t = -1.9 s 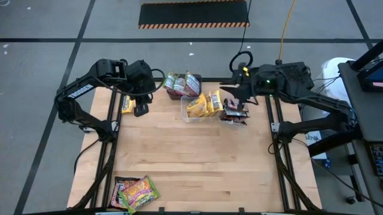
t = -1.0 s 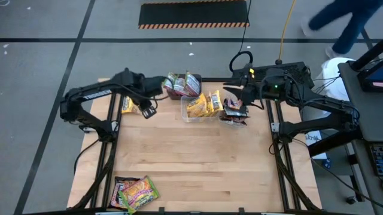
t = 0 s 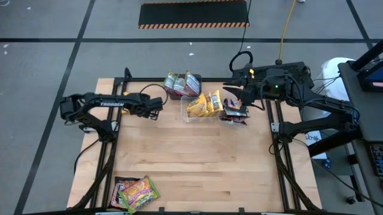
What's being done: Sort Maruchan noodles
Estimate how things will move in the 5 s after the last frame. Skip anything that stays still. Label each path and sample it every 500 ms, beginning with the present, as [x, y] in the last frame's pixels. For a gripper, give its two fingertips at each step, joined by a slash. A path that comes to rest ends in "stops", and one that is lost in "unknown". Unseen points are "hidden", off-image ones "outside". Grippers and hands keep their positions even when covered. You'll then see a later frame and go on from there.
yellow noodle packet: [130, 103] [130, 103] [129, 102] [129, 102] [129, 102] hidden [137, 100] [142, 102] [152, 101] [169, 98] [181, 93]
robot's left gripper: [140, 111]/[144, 112] [137, 110]/[141, 111] [137, 113]/[141, 114] [138, 115]/[139, 115] [143, 115]/[143, 115] [149, 108]/[149, 108] [143, 106]/[143, 106] [142, 101]/[142, 101] [148, 94]/[148, 94] [164, 90]/[164, 90] [178, 85]/[178, 85]
robot's right gripper: [223, 87]/[223, 84] [223, 87]/[223, 84] [223, 87]/[223, 84] [223, 87]/[223, 84] [223, 87]/[223, 84] [223, 87]/[223, 84] [218, 90]/[218, 87] [211, 94]/[211, 91] [211, 95]/[211, 92] [214, 90]/[214, 88] [219, 87]/[220, 84]

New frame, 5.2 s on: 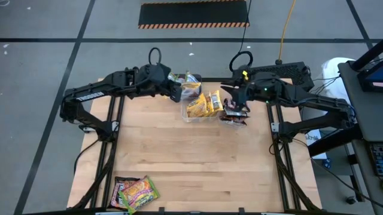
yellow noodle packet: [184, 91] [194, 94] [194, 98] [193, 101] [192, 104] [191, 106] [192, 107] stops
robot's left gripper: [181, 84]/[181, 84] [192, 86]/[192, 86] [197, 93]/[197, 93] [189, 93]/[189, 93] [190, 98]/[190, 98] [201, 97]/[201, 97] [200, 96]/[200, 96] [201, 98]/[202, 98] [207, 96]/[207, 97] [203, 100]/[203, 100] [169, 105]/[169, 106]
robot's right gripper: [221, 86]/[221, 84] [222, 86]/[222, 83] [223, 86]/[223, 83] [223, 87]/[223, 84] [223, 88]/[223, 85] [223, 88]/[224, 86] [224, 89]/[224, 87] [224, 90]/[224, 87] [224, 89]/[224, 87] [224, 90]/[224, 88] [211, 109]/[210, 106]

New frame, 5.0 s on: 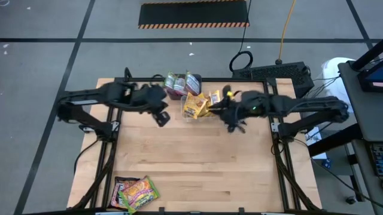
robot's left gripper: [169, 105]/[169, 106] [149, 109]/[150, 110] [141, 126]/[142, 127] [133, 149]/[133, 149] [132, 161]/[133, 163] [136, 166]/[138, 172] [142, 173]/[144, 178] [145, 176]/[149, 180] [144, 179]/[148, 182] [147, 180]/[150, 183] [147, 180]/[150, 183]
robot's right gripper: [211, 109]/[210, 106] [182, 130]/[181, 127] [174, 155]/[173, 153] [175, 153]/[174, 151] [174, 151]/[172, 149] [176, 138]/[175, 136] [191, 129]/[190, 126] [199, 129]/[198, 126] stops

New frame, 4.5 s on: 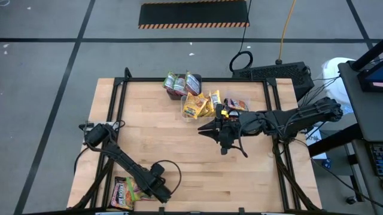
green and pink noodle packet: [142, 189] [142, 189] [142, 190] [145, 191] [150, 180] [156, 167] [169, 141] [183, 114] [189, 88] [191, 86] [193, 85]
robot's left gripper: [147, 180]/[150, 183] [147, 180]/[150, 183] [144, 182]/[144, 182] [152, 174]/[152, 174] [157, 167]/[157, 167] [164, 153]/[164, 153] [169, 126]/[169, 126] [184, 102]/[184, 102] [191, 80]/[191, 80] [193, 73]/[193, 73] [194, 74]/[194, 74]
robot's right gripper: [199, 131]/[198, 128] [199, 131]/[198, 128] [199, 131]/[198, 128] [200, 121]/[200, 118] [205, 118]/[205, 116] [218, 107]/[218, 105] [224, 107]/[224, 104] [226, 108]/[226, 106] [225, 106]/[225, 103] [213, 95]/[213, 93] [205, 92]/[205, 90]

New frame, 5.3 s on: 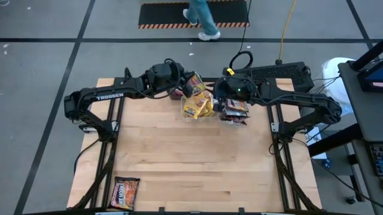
robot's right gripper: [206, 88]/[206, 86] [203, 91]/[204, 88] [202, 88]/[202, 86] [205, 85]/[206, 82] [206, 88]/[207, 85] [205, 90]/[206, 87] [203, 90]/[204, 88] [205, 95]/[205, 92] [205, 93]/[205, 91] [206, 92]/[207, 89] [202, 97]/[203, 94]

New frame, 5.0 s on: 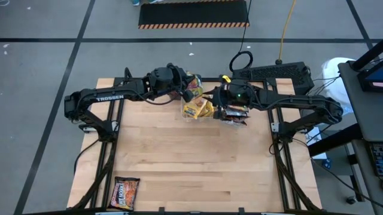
robot's right gripper: [202, 97]/[203, 94] [203, 95]/[204, 92] [203, 92]/[204, 89] [203, 90]/[204, 87] [206, 86]/[207, 83] [206, 82]/[207, 80] [206, 82]/[207, 80] [202, 92]/[203, 89] stops

